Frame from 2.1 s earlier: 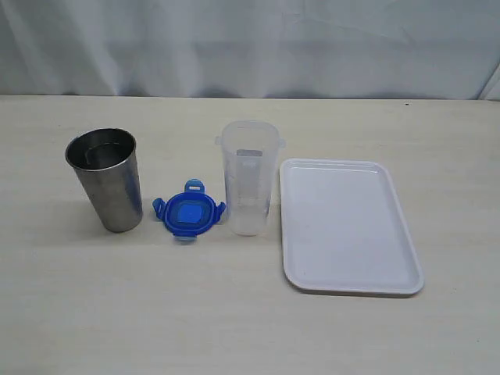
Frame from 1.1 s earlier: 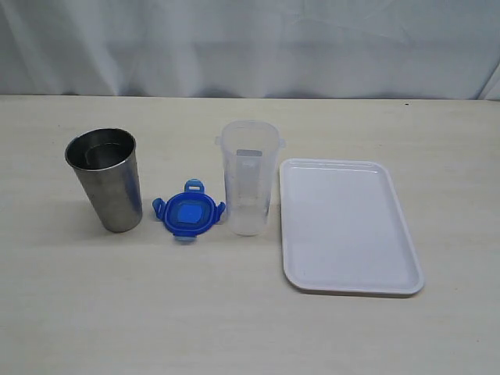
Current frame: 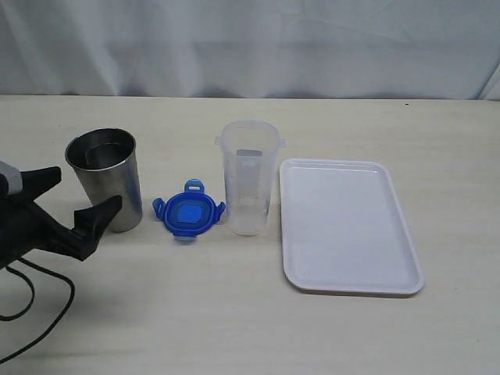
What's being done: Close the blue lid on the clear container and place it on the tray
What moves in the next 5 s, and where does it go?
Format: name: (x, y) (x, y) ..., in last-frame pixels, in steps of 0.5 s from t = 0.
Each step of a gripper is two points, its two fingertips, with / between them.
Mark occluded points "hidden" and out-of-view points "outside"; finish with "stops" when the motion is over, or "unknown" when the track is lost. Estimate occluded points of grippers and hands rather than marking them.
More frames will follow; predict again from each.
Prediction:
stainless steel cup: (106, 180) (107, 179) (109, 178) (109, 178) (109, 176) (114, 178) (112, 146) (118, 82) (154, 69) (184, 77) (200, 87)
robot's left gripper: (63, 174)/(119, 201) (89, 166)/(138, 194) (98, 158)/(145, 185) (104, 160)/(150, 185) (110, 157)/(146, 177) (118, 160)/(152, 182) (115, 129)/(151, 150) (121, 62)/(157, 82) (157, 47)/(192, 71) (189, 53)/(223, 79) (204, 65)/(235, 97)

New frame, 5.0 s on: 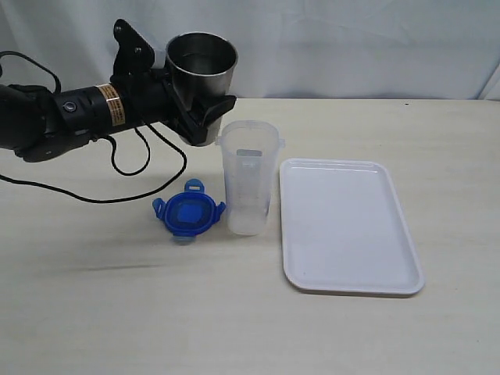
stainless steel cup: (200, 87) (204, 88) (205, 88) (209, 89) (213, 89) (213, 87) (213, 89) stops
robot's left gripper: (204, 65)/(235, 97) (206, 66)/(236, 103) (208, 66)/(237, 105) (214, 68)/(243, 103) (219, 67)/(243, 112) (216, 67)/(239, 114) (216, 64)/(237, 114) (216, 64)/(235, 115) (214, 64)/(231, 116) stops

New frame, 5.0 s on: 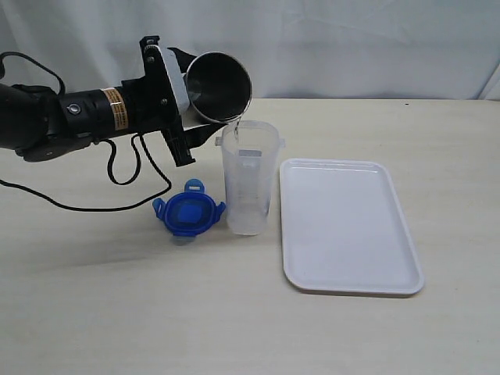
stainless steel cup: (215, 92) (215, 92) (212, 88) (210, 87) (208, 87) (196, 85) (145, 85) (98, 102) (103, 114) stops
robot's left gripper: (214, 63)/(229, 116) (214, 63)/(229, 116) (211, 66)/(233, 114) (214, 63)/(230, 116) (213, 65)/(227, 118) (198, 61)/(229, 98) (128, 62)/(167, 75) (93, 89)/(130, 97) (97, 99)/(134, 106) (97, 99)/(134, 106) (91, 92)/(139, 102)

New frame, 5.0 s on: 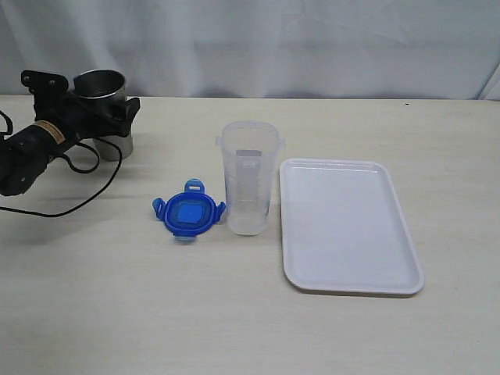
blue snap lid: (189, 213) (189, 213) (189, 213) (189, 213) (189, 213) (189, 213) (189, 213) (189, 212) (190, 211) (179, 203) (164, 163)
robot's left gripper: (91, 92)/(139, 102) (85, 105)/(133, 113) (75, 123)/(126, 129) (37, 90)/(91, 97) outside (66, 151)/(67, 150) (126, 200)/(152, 202) (142, 207)/(168, 210) (144, 205)/(167, 207) (158, 205)/(160, 206) (153, 158)/(154, 159)

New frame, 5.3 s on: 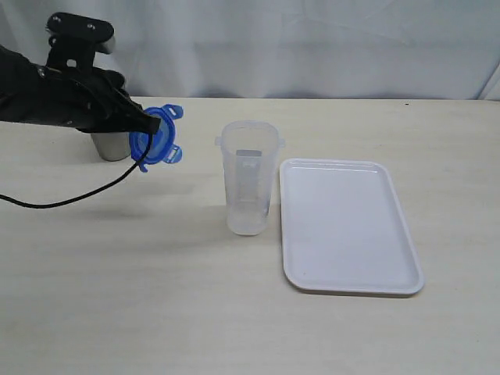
blue snap lid: (155, 137) (165, 80) (184, 51) (216, 64) (248, 78) (248, 78) (241, 76) (255, 91) (261, 98) (260, 99) (257, 104)
robot's left gripper: (138, 109)/(139, 109) (123, 52)/(124, 53) (190, 23)/(191, 25) (239, 47)/(240, 50) (251, 54)/(251, 56) outside (235, 52)/(235, 54) (256, 67)/(256, 69) (265, 81)/(265, 83) stops

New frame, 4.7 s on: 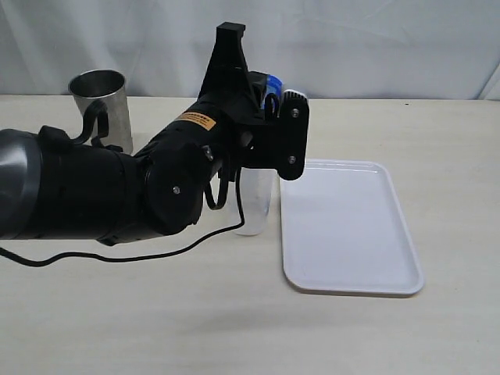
blue snap lid: (259, 99) (255, 106) (248, 98) (243, 86) (257, 87) (262, 85) (263, 84) (265, 94) (267, 105) (265, 115) (258, 127)
robot's left gripper: (261, 77)/(261, 79) (259, 83)/(259, 85) (246, 76)/(246, 78) (222, 54)/(222, 57) (256, 71)/(256, 74) (261, 52)/(262, 54) (262, 67)/(262, 69) (275, 81)/(275, 84) (273, 86)/(273, 88) (262, 99)/(262, 101) (255, 117)/(255, 119)

